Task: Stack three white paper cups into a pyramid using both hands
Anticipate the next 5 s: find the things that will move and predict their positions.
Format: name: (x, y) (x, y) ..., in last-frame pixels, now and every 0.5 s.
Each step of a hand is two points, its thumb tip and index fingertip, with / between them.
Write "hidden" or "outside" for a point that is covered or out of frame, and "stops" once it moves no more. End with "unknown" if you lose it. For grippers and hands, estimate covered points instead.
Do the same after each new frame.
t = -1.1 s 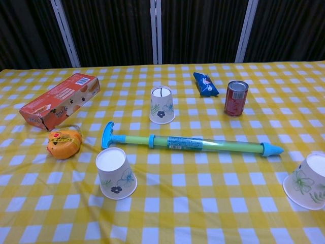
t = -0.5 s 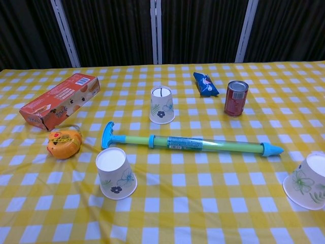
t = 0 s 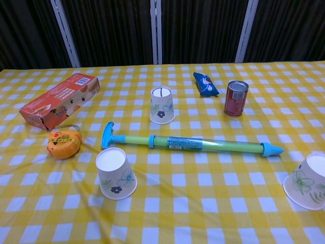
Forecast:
white floral paper cup: (116, 173) (116, 173) (116, 173) (116, 173) (117, 172) (122, 160) (153, 115) (184, 87) (192, 90) (190, 99) (186, 103)
left robot hand: outside outside (61, 165)/(101, 125) (98, 172)/(133, 139) (100, 172)/(131, 145) (105, 160)/(132, 137) (138, 113)/(161, 91) (175, 83)/(191, 63) (188, 87)/(199, 70) (185, 95)/(198, 74) (169, 94)/(187, 61)

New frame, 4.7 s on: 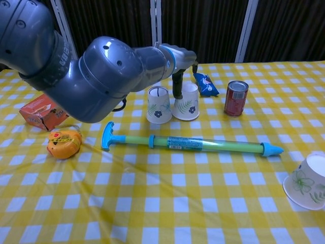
white floral paper cup: (310, 181) (310, 181) (310, 181) (310, 181) (310, 181) (310, 181) (309, 180) (297, 153) (254, 89) (202, 68) (180, 74)
left robot hand: (180, 98)/(194, 73) (160, 91)/(181, 50) (71, 101)/(94, 42) outside outside outside outside outside outside outside outside
right robot hand: outside outside outside outside outside (324, 180)/(310, 144) (324, 180)/(309, 150) (318, 155)/(297, 127) (274, 86)/(258, 62) (214, 63)/(202, 43) (188, 69)/(179, 52)

